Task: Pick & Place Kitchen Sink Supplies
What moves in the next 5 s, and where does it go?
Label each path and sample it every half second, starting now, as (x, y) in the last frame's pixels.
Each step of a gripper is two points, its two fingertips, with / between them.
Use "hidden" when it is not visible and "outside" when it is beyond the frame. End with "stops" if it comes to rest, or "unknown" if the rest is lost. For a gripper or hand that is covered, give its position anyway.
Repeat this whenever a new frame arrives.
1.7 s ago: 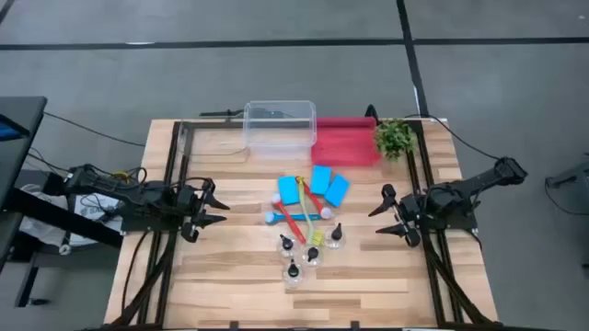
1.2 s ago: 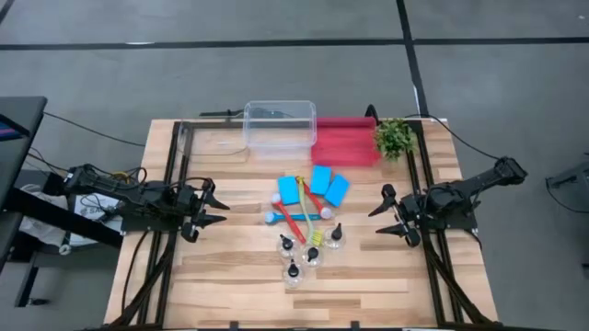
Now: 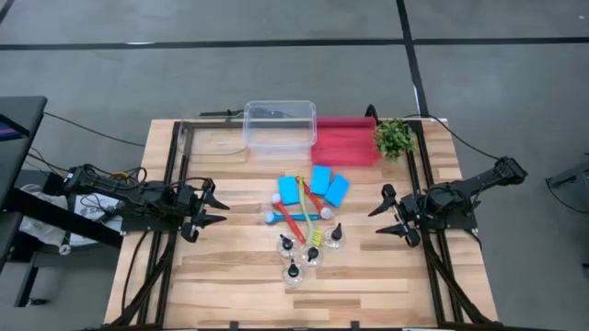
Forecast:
left gripper: (230, 209)/(227, 218) (232, 214)/(229, 223) (233, 219)/(230, 229) (233, 219)/(230, 228) (231, 211)/(227, 220) (214, 177)/(213, 182) (200, 148)/(202, 151) (213, 151)/(214, 159) (231, 176)/(229, 188) (240, 202)/(236, 215) (238, 203)/(235, 216)
right gripper: (368, 216)/(375, 232) (368, 216)/(375, 232) (368, 216)/(375, 232) (368, 216)/(375, 232) (367, 204)/(371, 220) (384, 168)/(385, 182) (414, 136)/(412, 143) (399, 152)/(400, 162) (376, 182)/(380, 195) (368, 201)/(372, 215) (360, 211)/(363, 226)

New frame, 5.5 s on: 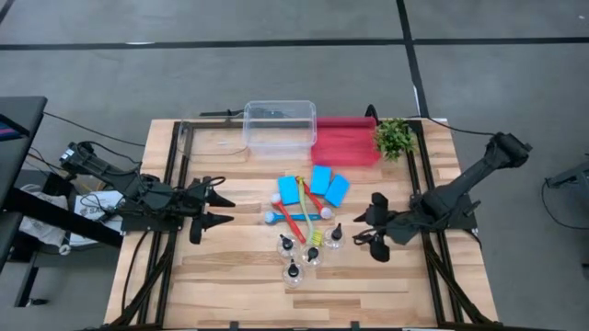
clear soap dispenser with black pump: (335, 237) (335, 237) (335, 237) (335, 237) (334, 238) (334, 239) (333, 240) (332, 238) (331, 223) (324, 194) (328, 167)
right gripper: (352, 221)/(354, 238) (343, 227)/(344, 244) (338, 226)/(337, 243) (333, 225)/(332, 241) (332, 226)/(331, 240) (332, 228)/(331, 239) (331, 228)/(330, 240) (330, 226)/(328, 237) (328, 212)/(326, 224) (325, 181)/(322, 192) (331, 153)/(326, 163)

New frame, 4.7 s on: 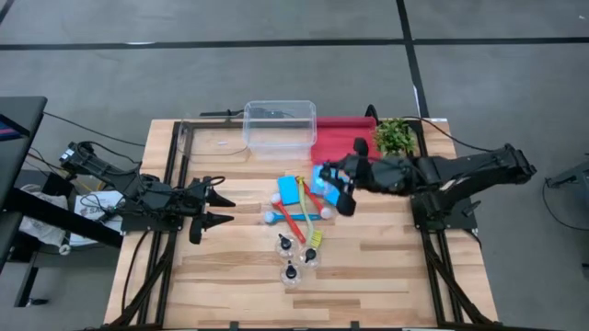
clear soap dispenser with black pump: (321, 180) (332, 159) (342, 138) (349, 125) (349, 125) (350, 124) (350, 122) (350, 123) (346, 128) (333, 123) (328, 123)
right gripper: (324, 165)/(320, 176) (335, 145)/(330, 154) (347, 126)/(339, 132) (354, 114)/(345, 119) (355, 113)/(346, 118) (356, 112)/(347, 117) (357, 109)/(348, 115) (360, 109)/(352, 115) (358, 112)/(350, 118) (340, 109)/(331, 115) (333, 109)/(325, 115)

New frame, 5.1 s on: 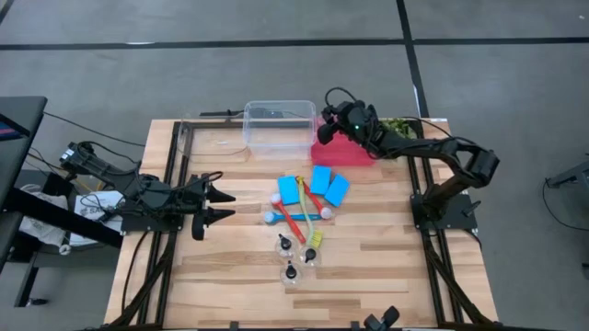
left gripper: (237, 199)/(236, 211) (237, 199)/(236, 211) (237, 199)/(236, 211) (237, 199)/(236, 211) (237, 199)/(236, 211) (237, 199)/(236, 211) (237, 199)/(236, 211) (237, 199)/(236, 211) (238, 201)/(237, 214) (247, 215)/(245, 229) (246, 228)/(241, 242)
right gripper: (332, 109)/(324, 115) (332, 109)/(324, 115) (333, 108)/(323, 115) (335, 107)/(320, 115) (337, 106)/(320, 116) (338, 106)/(321, 115) (339, 106)/(324, 115) (346, 121)/(338, 130) (347, 184)/(352, 196) (347, 209)/(352, 221) (350, 232)/(356, 242)

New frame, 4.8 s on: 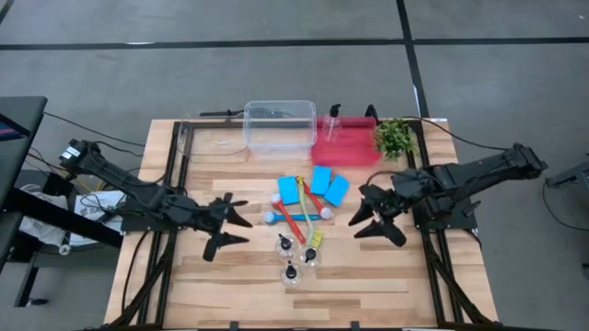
left gripper: (253, 226)/(249, 240) (235, 232)/(228, 245) (220, 229)/(212, 242) (224, 222)/(217, 234) (226, 224)/(219, 237) stops
right gripper: (348, 225)/(353, 236) (354, 243)/(359, 251) (355, 253)/(360, 261) (349, 264)/(353, 272) (348, 261)/(352, 270) (346, 258)/(350, 266) (335, 253)/(338, 261) (323, 252)/(325, 265) (322, 252)/(324, 271) (318, 249)/(320, 268) (314, 245)/(316, 265)

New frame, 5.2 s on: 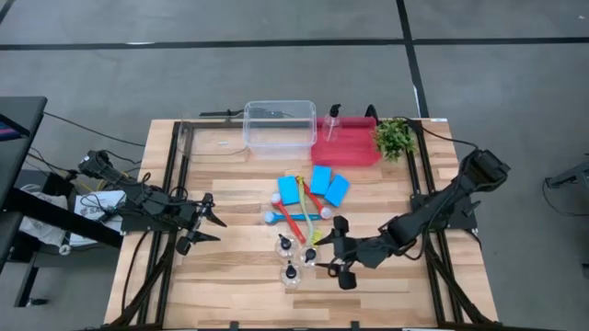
clear soap dispenser with black pump: (309, 257) (309, 257) (309, 257) (309, 257) (309, 257) (313, 255) (323, 243) (327, 203) (326, 163) (336, 143) (341, 135)
right gripper: (313, 244)/(314, 264) (307, 244)/(307, 264) (306, 243)/(306, 263) (305, 245)/(305, 261) (305, 247)/(305, 259) (307, 245)/(307, 256) (319, 228)/(318, 240) (331, 185)/(327, 196) (337, 144)/(332, 152) (347, 123)/(341, 130) (352, 114)/(345, 121)

